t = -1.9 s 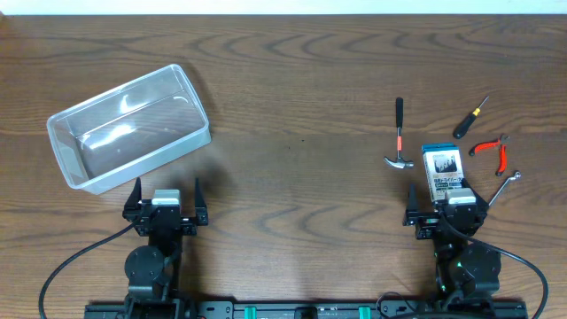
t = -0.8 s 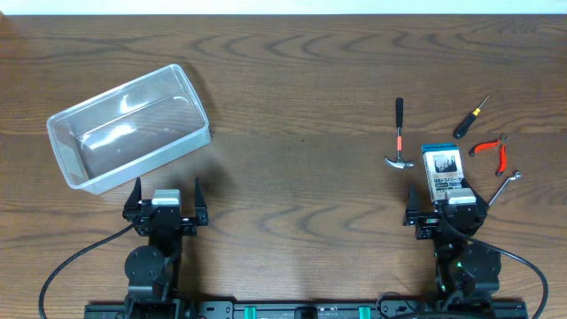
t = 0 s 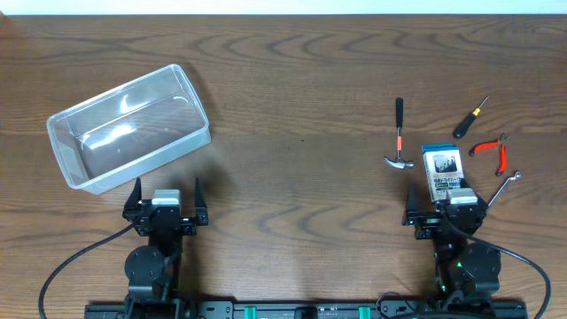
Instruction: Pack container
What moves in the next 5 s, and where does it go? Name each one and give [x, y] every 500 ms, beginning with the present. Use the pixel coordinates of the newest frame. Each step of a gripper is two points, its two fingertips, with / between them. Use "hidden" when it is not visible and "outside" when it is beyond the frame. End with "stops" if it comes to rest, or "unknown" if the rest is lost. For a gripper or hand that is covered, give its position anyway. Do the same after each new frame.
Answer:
clear plastic container: [128, 128] [128, 128] [128, 128] [128, 128] [128, 128] [128, 128] [128, 128] [147, 124] [170, 119] [193, 113] [215, 114]
robot's left gripper: [145, 180]/[195, 180] [151, 178]/[196, 173] [150, 161]/[197, 149] [150, 152]/[199, 141] [160, 78]/[205, 70] [174, 100]/[214, 94] [183, 100]/[202, 97] [194, 102]/[197, 102] [230, 107]/[231, 107] [272, 113]/[273, 113] [265, 107]/[296, 106]
robot's right gripper: [409, 184]/[458, 181] [397, 180]/[437, 179] [385, 166]/[427, 163] [386, 151]/[427, 148] [389, 126]/[432, 121] [391, 131]/[432, 123] [392, 132]/[432, 124] [392, 132]/[432, 124] [392, 130]/[432, 123] [395, 128]/[437, 120] [394, 128]/[439, 118]

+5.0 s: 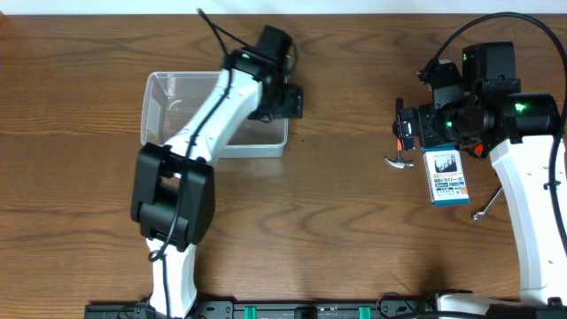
clear plastic container: [215, 114] [215, 114] [215, 114] [215, 114] [247, 118] [279, 122] [294, 126] stops
robot's left gripper: [265, 107]/[296, 106] [103, 75]/[159, 58] [34, 127]/[88, 94] stops
robot's right gripper: [394, 128]/[439, 118] [363, 76]/[378, 69] [258, 85]/[262, 79] [267, 120]/[272, 116] [298, 129]/[300, 128] [337, 130]/[340, 129] [349, 151]/[351, 151] [348, 140]/[353, 140] [375, 44]/[425, 40] [399, 90]/[444, 96] [386, 142]/[427, 146]

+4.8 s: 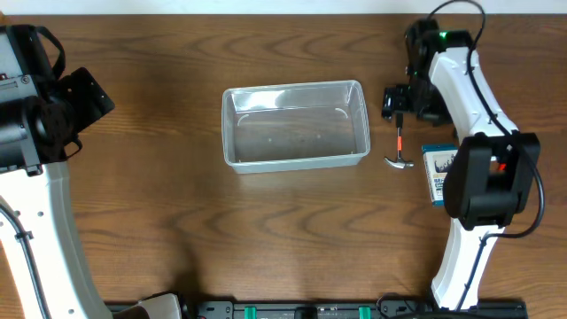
small hammer with black and orange handle: [400, 135] [400, 135] [400, 135] [400, 135] [400, 135] [401, 135] [403, 136] hidden hidden [294, 115] [309, 141]
robot's right gripper: [390, 124]/[431, 128] [384, 149]/[425, 153] [380, 149]/[419, 149] [382, 154]/[418, 155] [394, 154]/[413, 154] [401, 156]/[405, 156] [402, 155]/[404, 155] [405, 106]/[407, 106] [321, 93]/[323, 91] [323, 129]/[324, 127] [328, 144]/[335, 130]

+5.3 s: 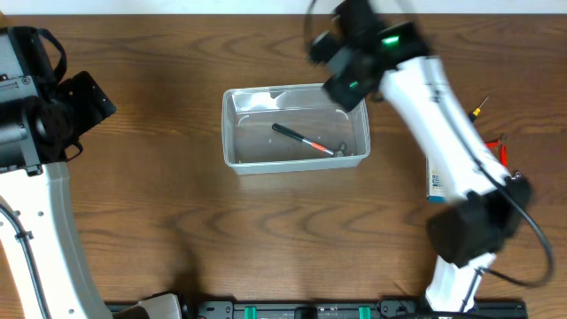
blue and white box: [445, 172] [445, 172] [445, 172] [445, 172] [445, 172] [444, 168] [437, 147] [431, 126] [407, 112] [312, 121] [295, 131]
robot's right gripper: [335, 97]/[350, 83] [459, 107]/[515, 119] [446, 145]/[496, 159] [428, 160]/[471, 160] [422, 175]/[462, 176] [424, 175]/[460, 176] [427, 175]/[457, 177] [424, 175]/[453, 176] [379, 89]/[410, 77] [287, 122]/[301, 94] [292, 150]/[304, 127]

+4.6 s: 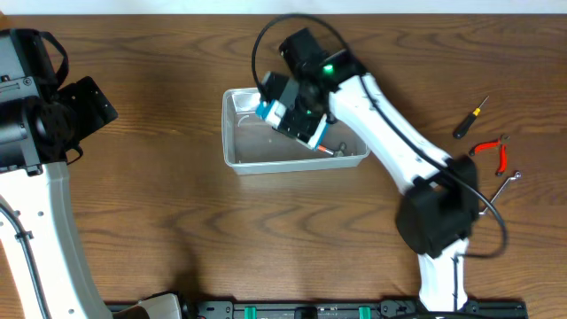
blue and white box: [293, 123] [295, 133] [296, 139] stops
robot's right gripper: [289, 135]/[302, 109] [292, 150]/[304, 127] [293, 144]/[311, 109] [407, 33]/[463, 33] [478, 83]/[514, 110] [453, 112]/[489, 133] [442, 118]/[477, 138] [445, 118]/[471, 133] [451, 122]/[464, 129] stops

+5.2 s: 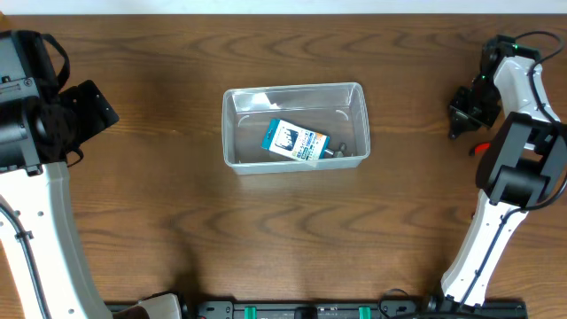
black and yellow screwdriver: [466, 117] [382, 91] [313, 83] [305, 131] [308, 125] [311, 116] [312, 118] [312, 122] stops
robot's right gripper: [453, 126]/[460, 130] [415, 66]/[423, 66] [317, 100]/[320, 93] [312, 139]/[313, 135] [312, 143]/[324, 119] [434, 50]/[488, 49] [512, 119]/[546, 152] [481, 118]/[514, 145] [474, 125]/[506, 151] [469, 135]/[499, 159] [478, 145]/[490, 155]

